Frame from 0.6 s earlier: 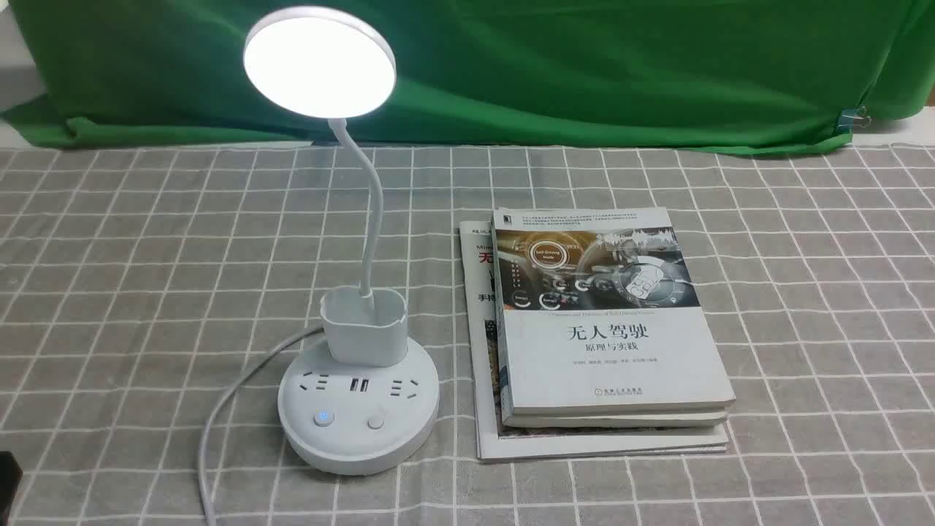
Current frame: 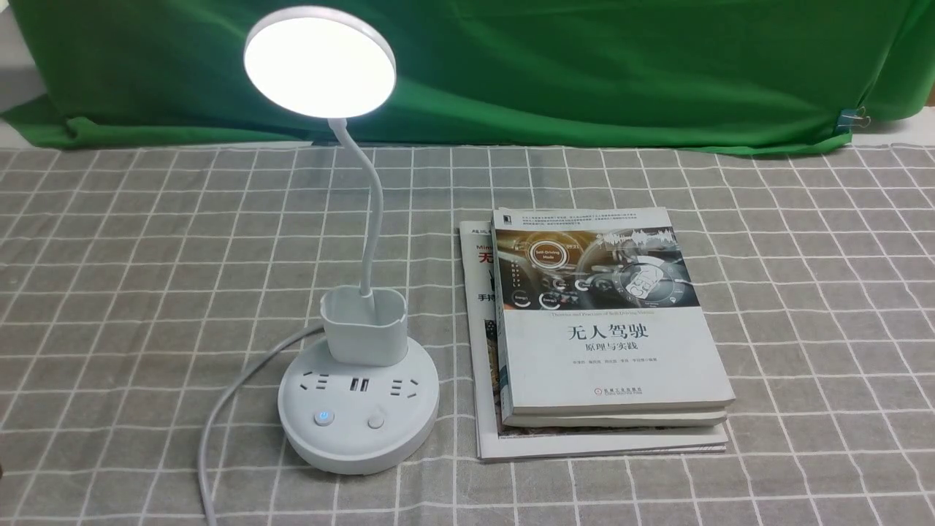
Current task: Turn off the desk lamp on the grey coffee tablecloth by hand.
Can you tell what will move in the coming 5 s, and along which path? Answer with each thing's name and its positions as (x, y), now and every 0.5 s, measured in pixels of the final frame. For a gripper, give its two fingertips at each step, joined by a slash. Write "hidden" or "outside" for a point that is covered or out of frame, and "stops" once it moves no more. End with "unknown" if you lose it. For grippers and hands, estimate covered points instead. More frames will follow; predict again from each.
robot's left gripper: outside outside outside (177, 436)/(178, 436) (385, 438)/(385, 438) (378, 417)/(379, 417) (382, 426)/(382, 426) (385, 431)/(385, 431) (377, 416)/(377, 416) (372, 417)/(372, 417) (366, 398)/(366, 398)

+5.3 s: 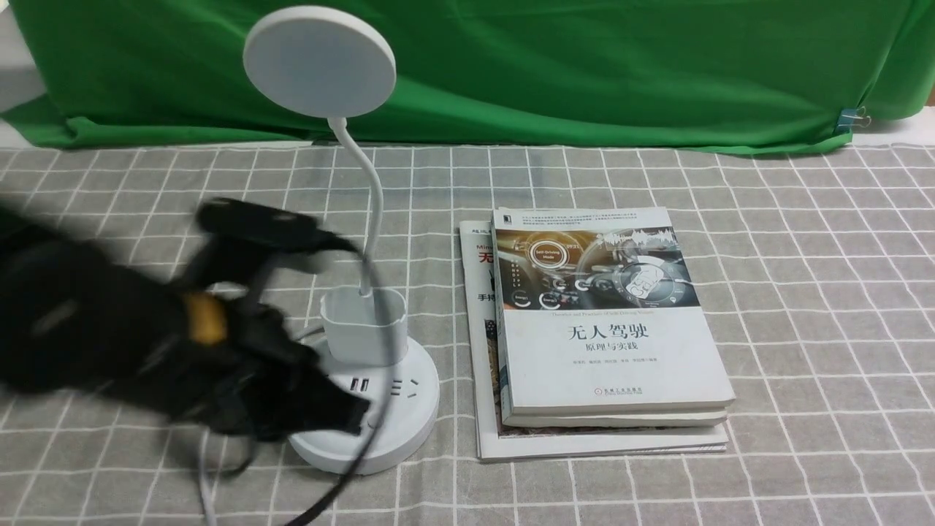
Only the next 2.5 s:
robot's left gripper: (324, 409)/(324, 409) (247, 401)/(247, 401) (191, 361)/(191, 361) outside outside outside/(1, 476)

